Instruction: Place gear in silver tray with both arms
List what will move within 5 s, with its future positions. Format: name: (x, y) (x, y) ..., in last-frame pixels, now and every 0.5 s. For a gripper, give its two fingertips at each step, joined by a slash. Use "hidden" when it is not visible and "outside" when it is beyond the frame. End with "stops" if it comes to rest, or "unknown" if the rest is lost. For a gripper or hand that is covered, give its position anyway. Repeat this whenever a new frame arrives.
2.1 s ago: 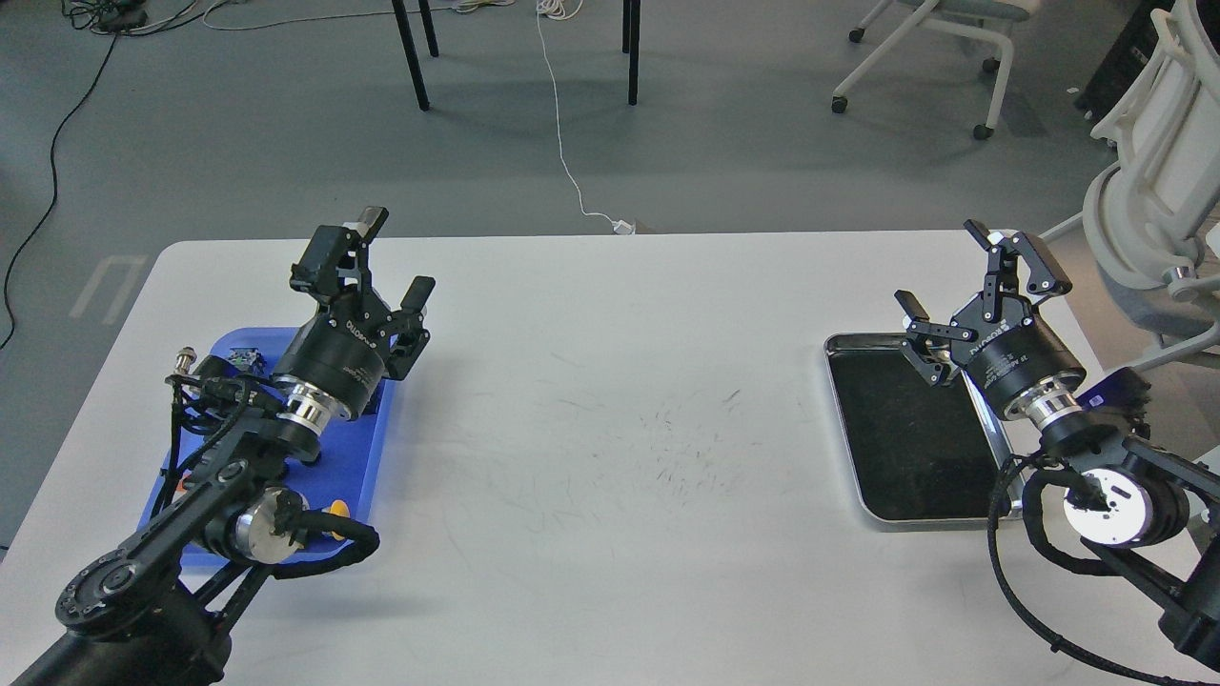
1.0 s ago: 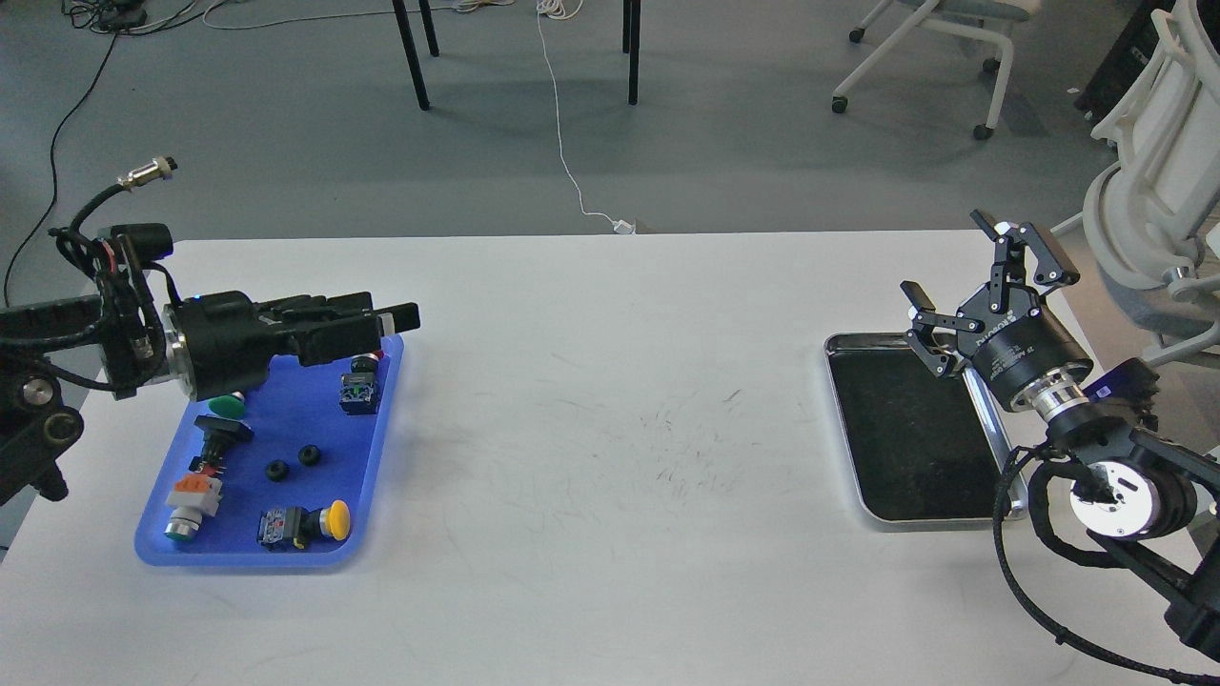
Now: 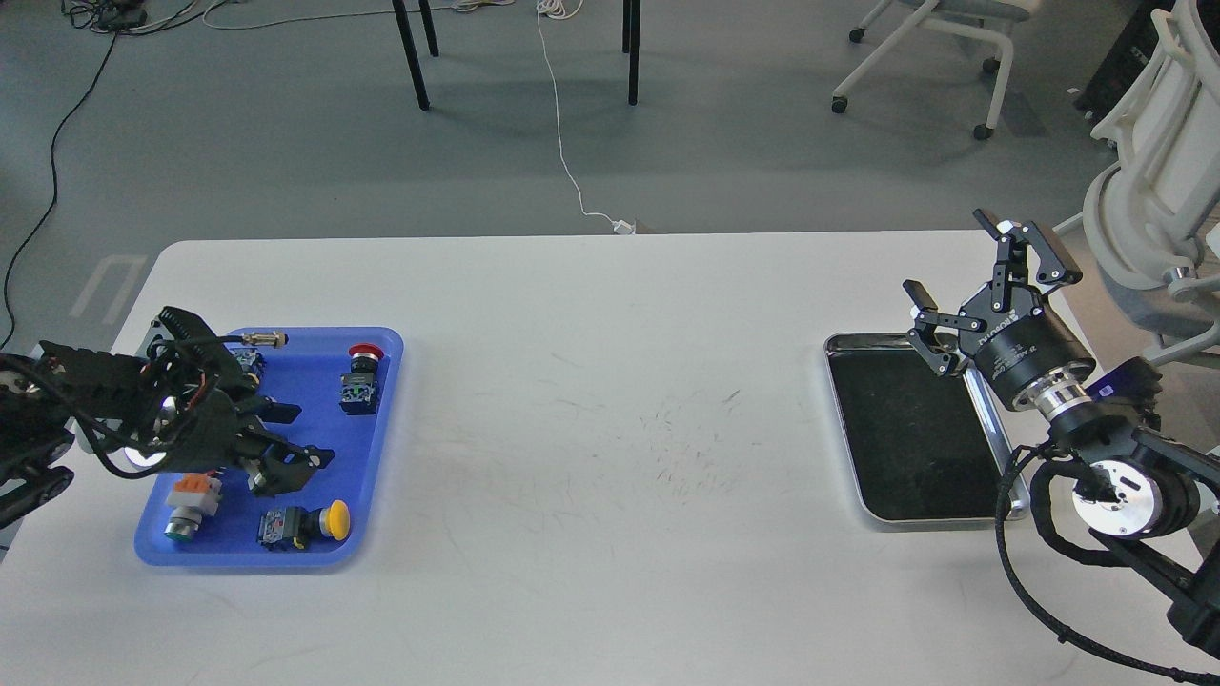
small black gear: hidden (309, 455) (309, 455) (311, 455) (409, 335) (622, 411) hidden hidden hidden (665, 457) (665, 457)
robot's left gripper: (330, 457)/(298, 419) (335, 464)/(309, 433) (325, 466)/(305, 444) (317, 458)/(311, 451) (420, 338)/(415, 329) (624, 411)/(620, 400) (698, 471)/(695, 460) (676, 474)/(664, 438) (712, 452)/(686, 388) (485, 204)/(481, 253) (340, 199)/(389, 257)
robot's right gripper: (979, 213)/(912, 277) (980, 213)/(914, 278) (982, 213)/(915, 277) (986, 210)/(919, 275) (1002, 170)/(931, 237) (966, 13)/(901, 104) (934, 30)/(874, 119) (934, 41)/(876, 128) (970, 51)/(911, 138) (909, 220)/(895, 287) (756, 367)/(805, 349)

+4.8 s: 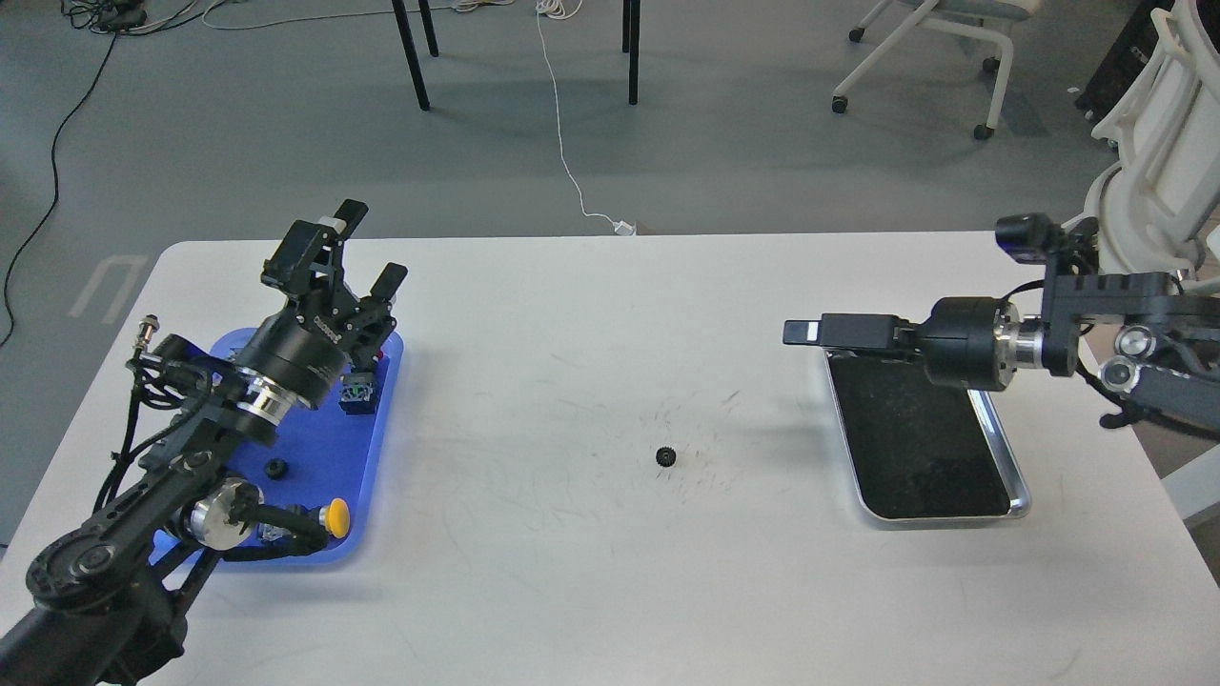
small black gear: (665, 457) (665, 457) (665, 457) (665, 455) (665, 453) (774, 420) (915, 381) (905, 393) stops
robot's left gripper: (358, 208)/(399, 266) (338, 198)/(390, 256) (349, 194)/(402, 252) (350, 192)/(404, 250) (349, 191)/(404, 249) (358, 190)/(413, 248) (383, 196)/(439, 255) (381, 197)/(436, 255) (380, 195)/(435, 254) (380, 194)/(436, 252) (381, 198)/(415, 256)
robot's right gripper: (797, 325)/(837, 341) (679, 432)/(716, 384) (653, 476)/(672, 440) (658, 471)/(670, 446) (661, 461)/(664, 454) (744, 344)/(749, 338) (927, 375)/(935, 369) (884, 400)/(896, 390) (879, 411)/(927, 376) (875, 249)/(921, 264) (896, 182)/(854, 252)

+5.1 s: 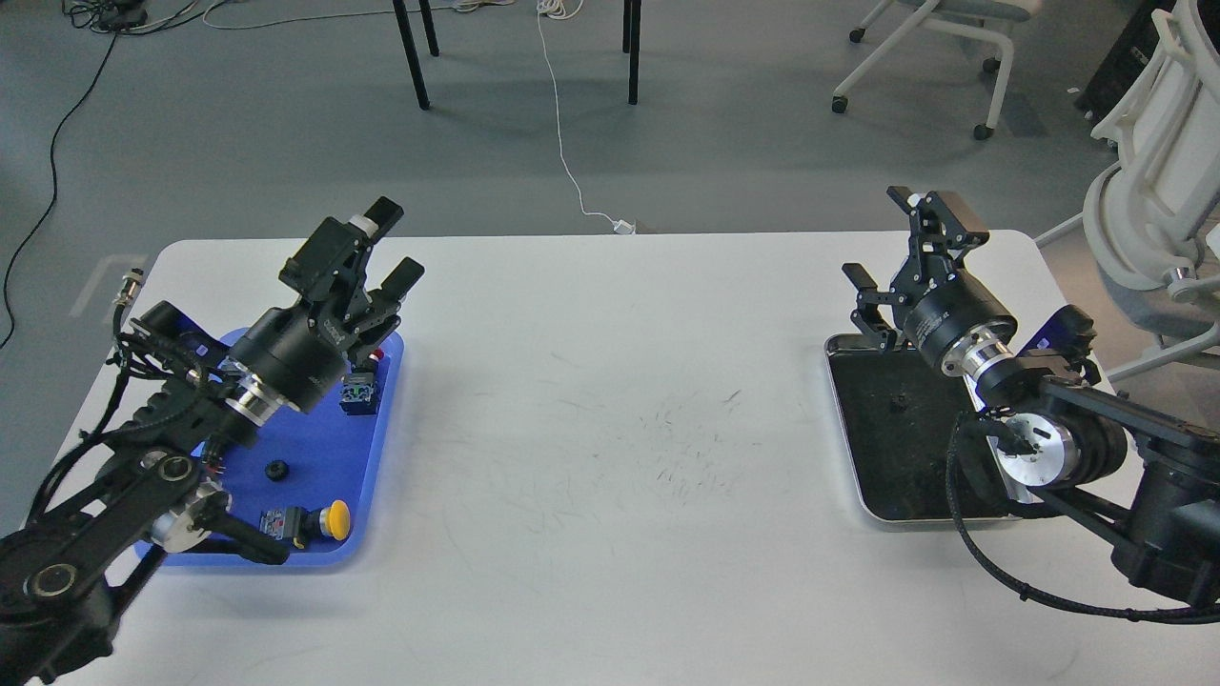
robot's left gripper: (401, 228)/(410, 275) (295, 467)/(250, 424) (288, 473)/(267, 453) (280, 476)/(258, 456) (284, 473)/(262, 453) (291, 472)/(269, 452) (297, 473)/(290, 466) (322, 400)/(317, 394) (568, 368)/(564, 360) (699, 473)/(696, 464) (700, 478)/(696, 468)
robot's right gripper: (889, 198)/(847, 267) (880, 208)/(840, 276) (880, 204)/(840, 273) (884, 198)/(843, 267) (885, 197)/(845, 266) (886, 196)/(845, 266) (886, 197)/(845, 266) (887, 194)/(846, 264) (881, 13)/(836, 101) (781, 2)/(756, 94) (800, 12)/(774, 102)

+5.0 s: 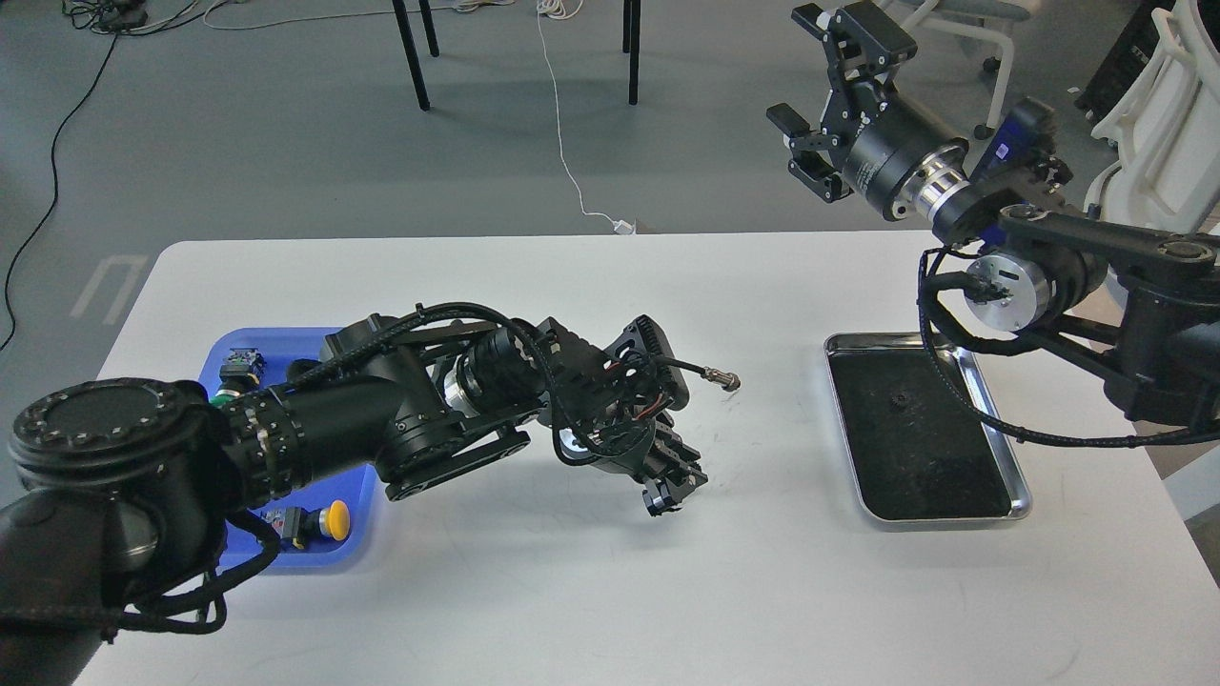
small black gear: hidden hidden (675, 478) (675, 478) (675, 478) (675, 478) (675, 478) (695, 447) (741, 406) (888, 429) (942, 446)
robot's left gripper: (700, 478)/(696, 468) (689, 503)/(668, 455) (672, 375)/(627, 330) (432, 189)/(445, 245) (332, 176)/(372, 236) (343, 177)/(385, 236) (343, 177)/(384, 236) (344, 177)/(385, 236) (349, 174)/(391, 234) (362, 175)/(404, 235) (367, 179)/(409, 238)
robot's right gripper: (800, 12)/(775, 102) (810, 19)/(784, 109) (871, 57)/(846, 143) (785, 349)/(828, 355) (694, 441)/(730, 391) (664, 491)/(682, 449) (663, 502)/(676, 468) (673, 495)/(678, 482) (760, 377)/(768, 365) (942, 432)/(953, 420) (922, 467)/(938, 448)

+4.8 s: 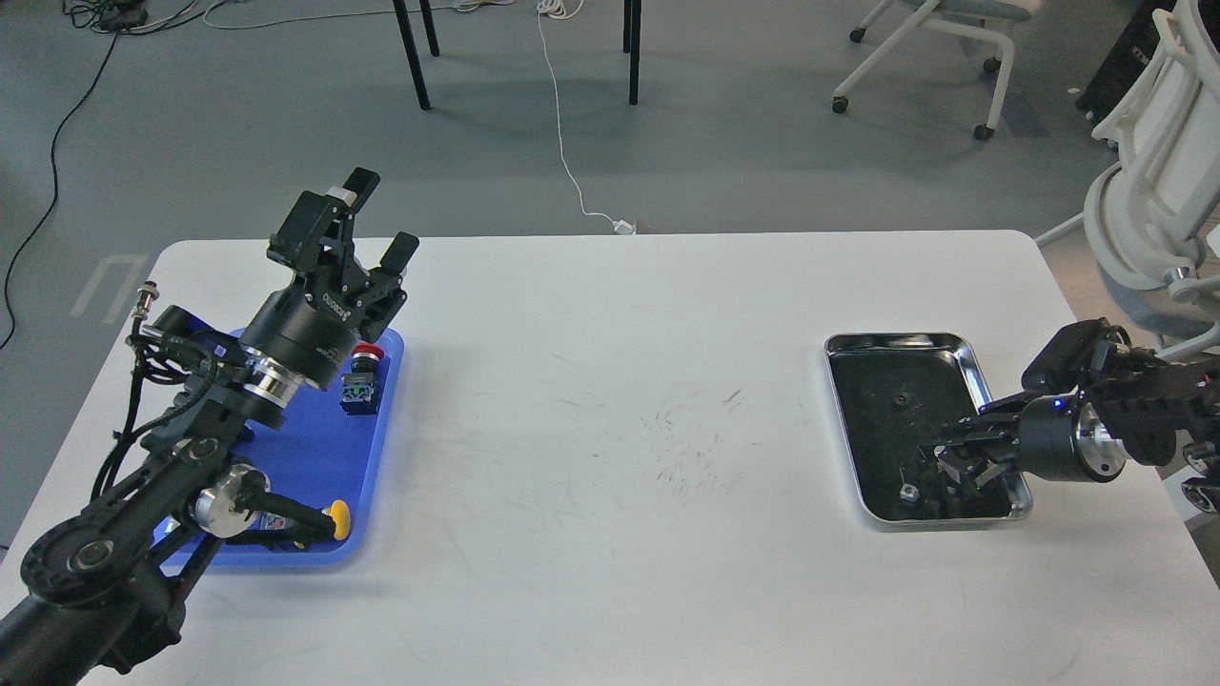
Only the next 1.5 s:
robot's right gripper: (926, 451)/(939, 436) (897, 459)/(941, 418) (856, 248)/(901, 265) (901, 181)/(864, 254)

